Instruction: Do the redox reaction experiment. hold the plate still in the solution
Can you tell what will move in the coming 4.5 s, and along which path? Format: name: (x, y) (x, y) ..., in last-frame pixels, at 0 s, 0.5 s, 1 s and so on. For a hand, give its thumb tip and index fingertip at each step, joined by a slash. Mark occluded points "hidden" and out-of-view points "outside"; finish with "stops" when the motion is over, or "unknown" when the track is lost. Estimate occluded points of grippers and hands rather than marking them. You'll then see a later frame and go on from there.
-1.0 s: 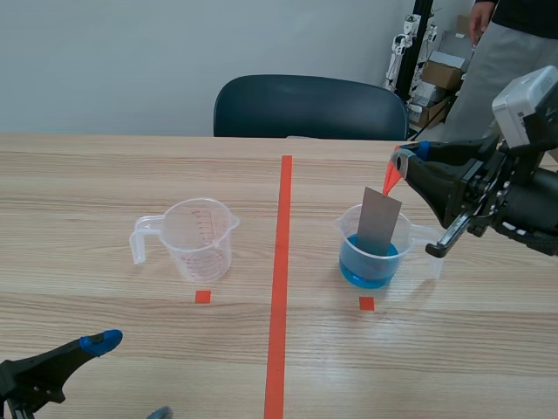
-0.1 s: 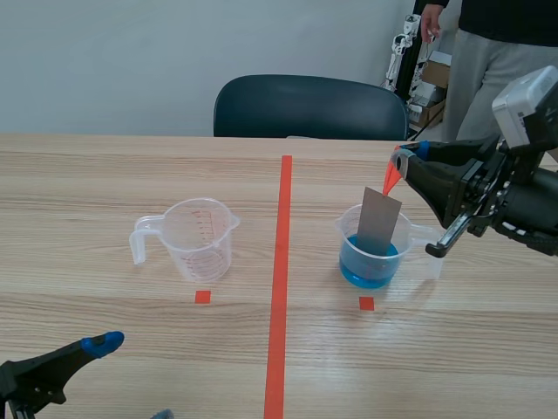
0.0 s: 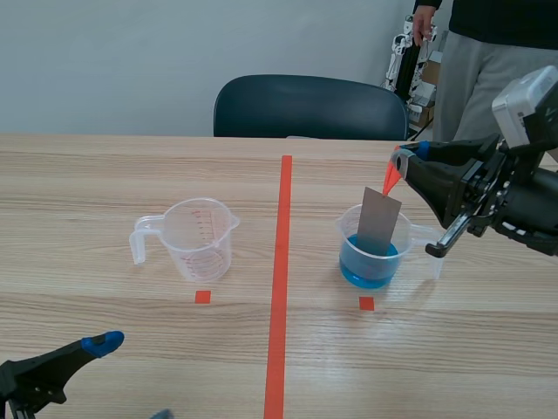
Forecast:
human hand: (430, 39)/(420, 46) (356, 40)/(356, 48) (299, 44)/(301, 52) (284, 51)/(283, 59) (303, 62)/(299, 72) (432, 85)/(418, 104) outside outside outside outside

